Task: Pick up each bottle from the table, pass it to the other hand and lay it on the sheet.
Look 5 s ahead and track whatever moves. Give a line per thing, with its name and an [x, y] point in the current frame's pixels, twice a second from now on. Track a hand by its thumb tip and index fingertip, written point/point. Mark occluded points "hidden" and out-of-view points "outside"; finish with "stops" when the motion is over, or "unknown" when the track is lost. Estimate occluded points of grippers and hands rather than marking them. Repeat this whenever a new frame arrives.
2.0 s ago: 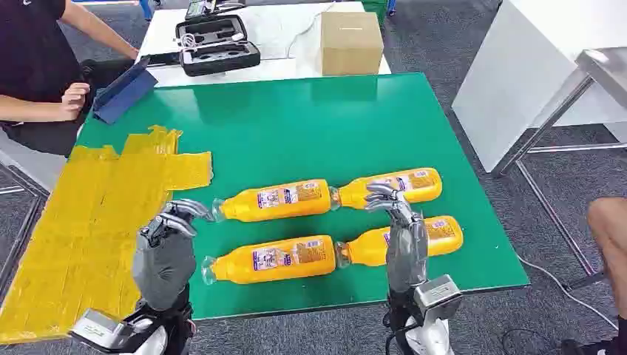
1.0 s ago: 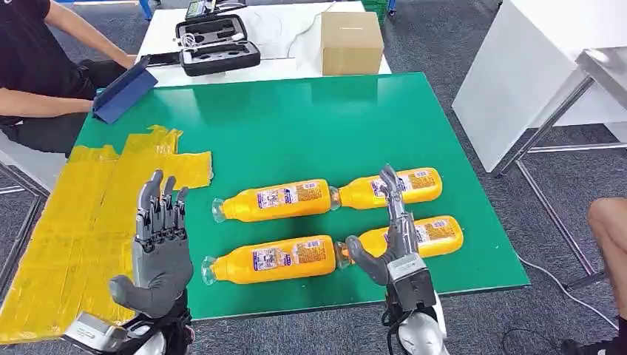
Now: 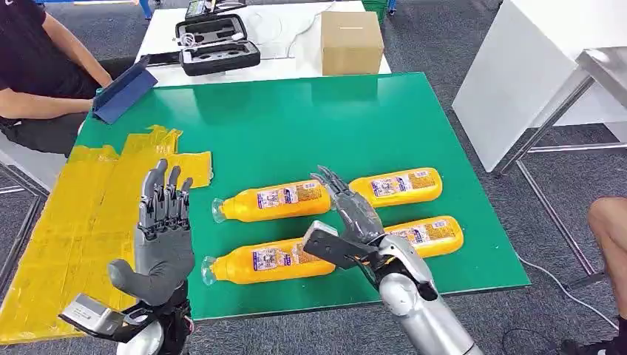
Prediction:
orange detergent bottle: [271, 260] [271, 260] [271, 260] [271, 260] [271, 260] [271, 259] [270, 258] [261, 257] [256, 248] [261, 229] [258, 214]
left robot hand: [115, 266]/[163, 161] [120, 261]/[168, 159] [126, 256]/[173, 156] [132, 245]/[180, 150] [139, 234]/[187, 142] [141, 228]/[188, 138] [139, 227]/[187, 136] [97, 238]/[125, 164] [102, 247]/[103, 184] [159, 241]/[136, 187] [195, 230]/[165, 186]
right robot hand: [309, 238]/[312, 176] [302, 247]/[302, 191] [296, 256]/[291, 207] [296, 268]/[285, 222] [312, 285]/[286, 234] [310, 282]/[287, 233] [308, 280]/[288, 236] [298, 288]/[285, 241] [294, 289]/[286, 236] [297, 276]/[292, 219] [294, 261]/[289, 205]
human hand on the left: [100, 100]/[106, 105] outside outside outside outside outside [31, 7]/[40, 4] [24, 6]/[33, 1] [23, 6]/[33, 0] [28, 11]/[36, 0] [31, 10]/[38, 0]
human hand on the right: [104, 86]/[114, 85] [103, 86]/[114, 85] [103, 86]/[114, 85] [105, 86]/[115, 84] [105, 86]/[115, 84] [105, 86]/[115, 84] [106, 85]/[116, 83] [61, 86]/[71, 91] [27, 87]/[35, 97] [18, 89]/[24, 98] [18, 89]/[25, 98]

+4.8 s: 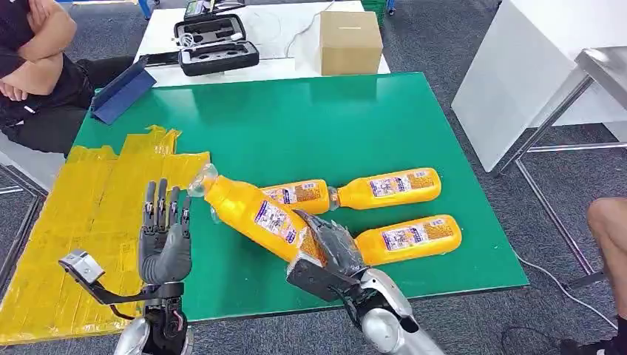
orange detergent bottle: [265, 219] [249, 208] [204, 222] [192, 224] [186, 212] [169, 196] [118, 183] [116, 184] [121, 202] [123, 217] [121, 221]
left robot hand: [177, 228]/[151, 182] [222, 234]/[187, 191] [223, 232]/[195, 174] [217, 228]/[195, 191] [217, 219]/[168, 192] [201, 212]/[158, 176] [143, 202]/[132, 153] [135, 199]/[126, 162] [140, 216]/[136, 178] [150, 223]/[151, 181] [167, 211]/[170, 161]
right robot hand: [300, 267]/[295, 212] [286, 253]/[280, 195] [257, 269]/[241, 208] [245, 274]/[223, 209] [260, 262]/[259, 193] [275, 242]/[291, 171] [288, 199]/[297, 138] [290, 196]/[292, 140] [290, 205]/[289, 151] [289, 210]/[289, 158] [287, 206]/[291, 158]
human hand on the left: [27, 15]/[33, 0] [37, 3]/[46, 0] [22, 6]/[29, 0] [21, 5]/[28, 0] [21, 4]/[28, 0] [21, 4]/[28, 0] [26, 4]/[34, 0] [27, 5]/[34, 0] [23, 5]/[31, 0] [27, 24]/[34, 22] [43, 71]/[50, 76]
human hand on the right: [20, 88]/[26, 97] [16, 91]/[22, 99] [17, 92]/[23, 100] [10, 95]/[15, 102] [7, 96]/[11, 102] [8, 95]/[14, 101] [9, 95]/[15, 101] [5, 96]/[11, 102] [8, 96]/[14, 103] [18, 93]/[25, 102] [38, 86]/[44, 99]

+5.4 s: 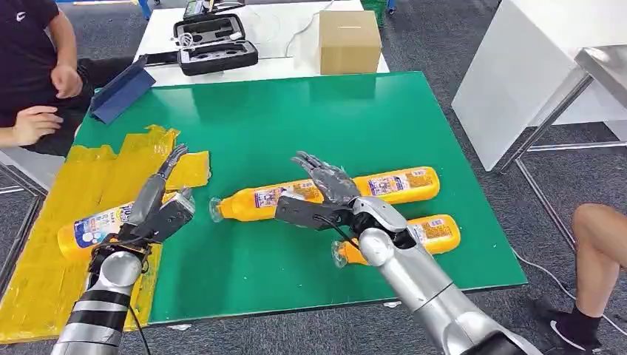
orange detergent bottle: [120, 224] [120, 224] [94, 201] [93, 158] [122, 110] [150, 62] [156, 53] stops
orange detergent bottle: [273, 200] [273, 200] [273, 200] [272, 202] [269, 206] [267, 209] [258, 204] stops
left robot hand: [181, 201]/[185, 146] [185, 191]/[186, 139] [188, 189]/[189, 137] [195, 191]/[190, 135] [204, 193]/[189, 130] [213, 196]/[187, 125] [210, 199]/[181, 130] [199, 206]/[169, 138] [182, 217]/[148, 153] [149, 245]/[105, 187] [138, 254]/[92, 197]
right robot hand: [286, 204]/[292, 158] [310, 212]/[306, 157] [313, 218]/[308, 163] [314, 218]/[309, 166] [316, 218]/[313, 170] [317, 218]/[316, 175] [302, 209]/[299, 160] [286, 207]/[279, 153] [282, 215]/[271, 155] [329, 251]/[316, 184] [406, 287]/[395, 221]
human hand on the left: [56, 109]/[62, 120] [80, 179]/[91, 201] [80, 182]/[93, 205] [80, 136]/[92, 154] [112, 82]/[123, 98] [144, 28]/[154, 42] [141, 7]/[155, 25] [117, 48]/[128, 61] [96, 94]/[103, 99] [97, 100]/[104, 105] outside
human hand on the right: [55, 80]/[60, 96] [85, 73]/[101, 82] [82, 67]/[101, 78] [81, 65]/[100, 77] [81, 65]/[99, 76] [81, 65]/[98, 75] [80, 64]/[98, 75] [80, 65]/[99, 76] [82, 66]/[100, 77] [83, 66]/[101, 76] [85, 71]/[99, 78]

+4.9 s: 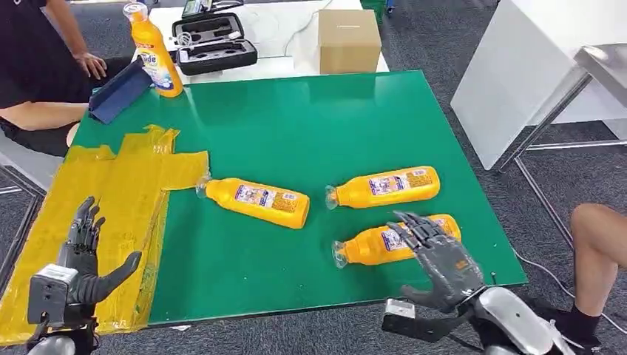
orange detergent bottle: [400, 241] [400, 241] [400, 241] [400, 241] [400, 241] [401, 241] [402, 240] [391, 241] [382, 242] [379, 244] [377, 245]
orange detergent bottle: [256, 201] [256, 201] [256, 201] [256, 201] [256, 201] [256, 201] [256, 203] [259, 210] [262, 217] stops
left robot hand: [138, 254]/[92, 197] [139, 253]/[92, 196] [140, 251]/[94, 193] [142, 246]/[98, 188] [145, 243]/[101, 184] [144, 240]/[101, 182] [144, 238]/[101, 182] [146, 237]/[103, 181] stops
right robot hand: [403, 289]/[389, 224] [420, 278]/[418, 211] [433, 264]/[437, 201] [432, 249]/[430, 192] [425, 243]/[413, 189] [434, 262]/[414, 211] [445, 259]/[438, 213] [429, 262]/[421, 213] [416, 265]/[408, 213] [415, 264]/[408, 217] [415, 264]/[408, 220]
human hand on the left: outside outside outside outside outside outside [33, 58]/[51, 53] [119, 127]/[134, 133] [179, 178]/[190, 192] [135, 153]/[139, 170] [90, 129]/[88, 148]
human hand on the right: [84, 72]/[99, 78] [85, 70]/[101, 78] [85, 69]/[101, 79] [84, 68]/[99, 79] [85, 68]/[100, 79] [87, 70]/[102, 80] [89, 70]/[103, 81] [93, 73]/[106, 82] stops

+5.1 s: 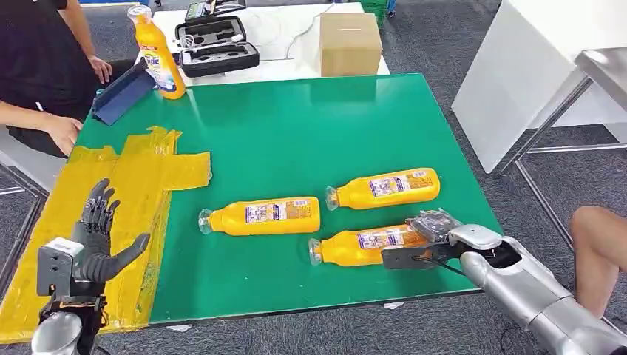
orange detergent bottle: [376, 245] [371, 250] [360, 250] [322, 231] [285, 212] [244, 212] [213, 230] [210, 233] [210, 230] [173, 199] [126, 169]
left robot hand: [148, 234]/[107, 179] [145, 243]/[111, 189] [149, 249]/[119, 197] [178, 250]/[147, 195] [207, 251]/[175, 194] [227, 251]/[199, 185] [234, 252]/[215, 175] [240, 257]/[225, 189] [242, 253]/[223, 203] [199, 222]/[170, 174] [144, 191]/[120, 146]
right robot hand: [414, 264]/[408, 221] [410, 277]/[400, 228] [397, 284]/[387, 231] [356, 270]/[351, 216] [316, 256]/[316, 200] [282, 257]/[284, 199] [262, 275]/[261, 216] [252, 283]/[252, 225] [251, 279]/[249, 220] [267, 252]/[263, 196] [287, 227]/[286, 174]

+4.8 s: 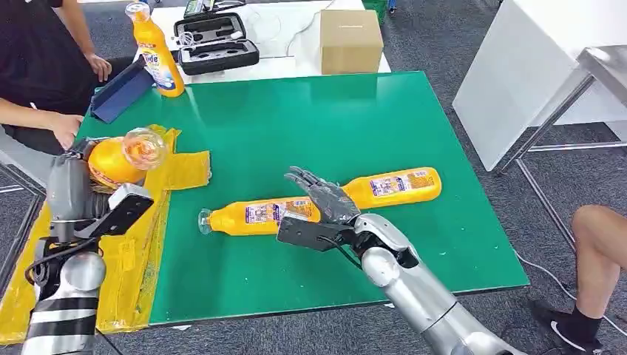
orange detergent bottle: [115, 162] [143, 180] [150, 192] [156, 207] [153, 210] [155, 206] [156, 202] [146, 181] [106, 146] [92, 134] [85, 68]
orange detergent bottle: [262, 217] [262, 217] [262, 217] [262, 219] [263, 222] [263, 222] [263, 222] [263, 224] [267, 233] [268, 228] [261, 190]
left robot hand: [134, 186]/[97, 139] [160, 198]/[154, 155] [166, 209]/[165, 166] [170, 224]/[176, 184] [172, 224]/[182, 183] [182, 215]/[198, 166] [189, 167]/[198, 124] [158, 135]/[181, 92] [141, 127]/[173, 80] [130, 130]/[169, 86] [123, 165]/[150, 113]
right robot hand: [286, 228]/[285, 175] [288, 226]/[287, 173] [285, 225]/[282, 171] [278, 225]/[273, 171] [276, 229]/[270, 176] [280, 234]/[275, 180] [286, 238]/[274, 187] [287, 246]/[275, 196] [292, 256]/[285, 211] [293, 252]/[290, 209] [287, 225]/[283, 178]
human hand on the left: [82, 119]/[77, 138] [81, 119]/[76, 138] [81, 118]/[76, 137] [82, 118]/[77, 137] [80, 114]/[77, 131] [73, 105]/[76, 114] [89, 126]/[93, 137] [100, 162]/[100, 181] [80, 132]/[76, 150] [95, 120]/[101, 136] [67, 58]/[84, 74]

